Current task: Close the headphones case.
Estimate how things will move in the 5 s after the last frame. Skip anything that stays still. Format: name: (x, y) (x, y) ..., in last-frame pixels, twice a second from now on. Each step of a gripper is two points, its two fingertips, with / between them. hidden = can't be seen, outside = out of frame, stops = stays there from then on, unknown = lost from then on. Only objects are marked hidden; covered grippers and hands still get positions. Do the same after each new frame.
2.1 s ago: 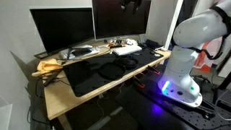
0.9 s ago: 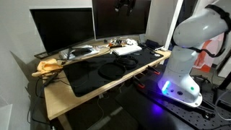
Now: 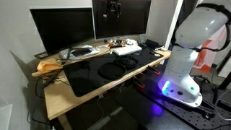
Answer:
gripper: (115, 22)/(106, 22) (116, 22)/(107, 22) (115, 25)/(106, 26) (113, 37)/(105, 39) (111, 47)/(104, 50) (108, 54)/(100, 58) (109, 58)/(101, 64) (109, 58)/(101, 64) (110, 64)/(103, 70) (112, 68)/(106, 75) (113, 70)/(107, 77)

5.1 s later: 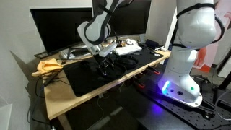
black headphones case: (118, 68) (118, 68) (118, 68) (118, 67) (119, 65) (119, 63) (120, 62) (121, 61) stops
gripper: (113, 71)/(108, 77) (111, 74)/(110, 76) (110, 76)/(110, 76) (109, 73)/(109, 73) (109, 68)/(109, 68) (110, 62)/(110, 62) (111, 59)/(111, 59) (114, 56)/(114, 56) (116, 54)/(116, 54) (116, 54)/(116, 54) (118, 53)/(118, 53)

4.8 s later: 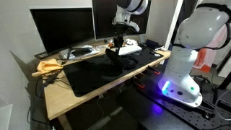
black headphones case: (122, 60) (122, 59) (123, 58) (124, 57) (125, 57) (126, 57) (127, 60) stops
gripper: (117, 53)/(117, 53) (121, 52)/(121, 51) (126, 48)/(126, 48) (129, 46)/(129, 46) (131, 45)/(131, 45) (133, 45)/(133, 45) (135, 45)/(135, 43) (136, 46)/(136, 40) (137, 46)/(136, 38) (130, 48)/(129, 46) (128, 51)/(126, 49)

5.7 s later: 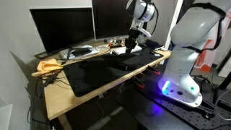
gripper: (129, 53)/(127, 53) (129, 54)/(129, 54) (130, 57)/(130, 57) (132, 56)/(132, 56) (133, 57)/(133, 57) (134, 57)/(133, 57) (134, 58)/(133, 58) (133, 58)/(133, 58) (133, 56)/(133, 56) (130, 52)/(130, 52) (128, 49)/(128, 49)

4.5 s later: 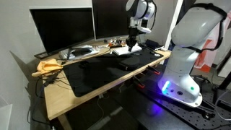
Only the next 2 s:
gripper: (130, 51)/(130, 51) (129, 49)/(127, 49) (131, 47)/(126, 47) (131, 44)/(125, 44) (132, 40)/(125, 40)

